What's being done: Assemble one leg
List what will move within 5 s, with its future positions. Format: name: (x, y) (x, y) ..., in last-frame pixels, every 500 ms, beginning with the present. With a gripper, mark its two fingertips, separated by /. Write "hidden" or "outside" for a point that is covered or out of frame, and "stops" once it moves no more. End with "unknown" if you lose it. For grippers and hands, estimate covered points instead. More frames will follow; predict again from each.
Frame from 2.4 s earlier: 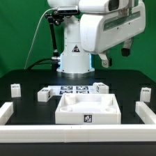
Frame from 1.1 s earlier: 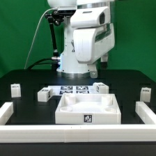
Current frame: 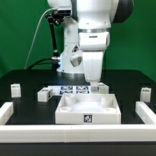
white square tabletop: (88, 109) (88, 109) (88, 109) (87, 111) (90, 112) (92, 113) (99, 114) (106, 116) (113, 117) stops
gripper: (94, 91)/(95, 83) (93, 95)/(94, 87) (88, 104)/(90, 95) (88, 101)/(89, 98) (88, 100)/(88, 99) (89, 101)/(89, 100) (94, 102)/(94, 102) (101, 104)/(100, 103) (106, 105)/(106, 104) (106, 106)/(105, 102) (107, 109)/(104, 100)

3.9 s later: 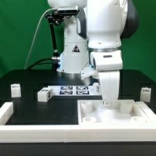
gripper: (106, 105)/(106, 104) (106, 106)/(105, 102) (107, 109)/(104, 100) (106, 100)/(105, 92) (109, 88)/(112, 82) (107, 87)/(122, 83) (119, 86)/(141, 84) (129, 83)/(148, 84) (127, 85)/(148, 86) (131, 85)/(151, 87) (133, 88)/(154, 90)

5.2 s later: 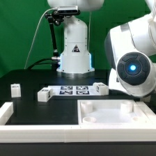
white table leg with tags: (146, 95) hidden hidden hidden hidden (136, 79) (134, 73) (131, 70) (124, 77) (128, 80) (132, 83)
gripper: (134, 89)/(154, 91) (135, 93)/(155, 95) (140, 93)/(149, 95) (140, 93)/(148, 94) (128, 77)/(137, 78) (130, 79)/(140, 79) (129, 72)/(139, 71) (126, 69)/(137, 68) (118, 76)/(129, 75) (117, 78)/(128, 76) (122, 80)/(134, 78)

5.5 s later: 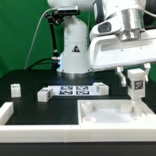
white table leg with tags: (136, 86) (135, 88) (134, 90) (131, 95) (135, 97) (136, 97) (138, 100) (137, 103) (139, 104) stops
gripper: (129, 85)/(141, 84) (129, 86)/(141, 84) (129, 86)/(141, 84) (123, 94)/(135, 92) (127, 96)/(138, 94) (128, 96)/(140, 95) (131, 99)/(142, 97) (129, 102)/(141, 101) (131, 104)/(143, 102) (124, 105)/(150, 101) (126, 99)/(153, 95)

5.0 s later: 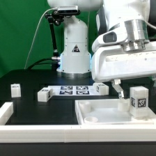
gripper: (126, 99)/(153, 95) (124, 101)/(150, 96) (126, 100)/(148, 96) (131, 99)/(143, 97) (131, 98)/(143, 99) (134, 98)/(141, 100) (129, 97)/(149, 101) (125, 101)/(155, 101) (128, 102)/(155, 100) (135, 101)/(148, 100) (135, 101)/(145, 102)

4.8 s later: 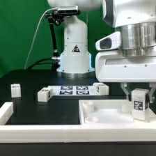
gripper: (134, 101)/(147, 102) (139, 101)/(144, 103) (142, 100)/(145, 104) (136, 100)/(155, 104) (131, 101)/outside (131, 102)/(154, 101) (136, 102)/(149, 101) (134, 102)/(146, 102) (137, 101)/(142, 103) (137, 100)/(144, 104) (132, 100)/outside

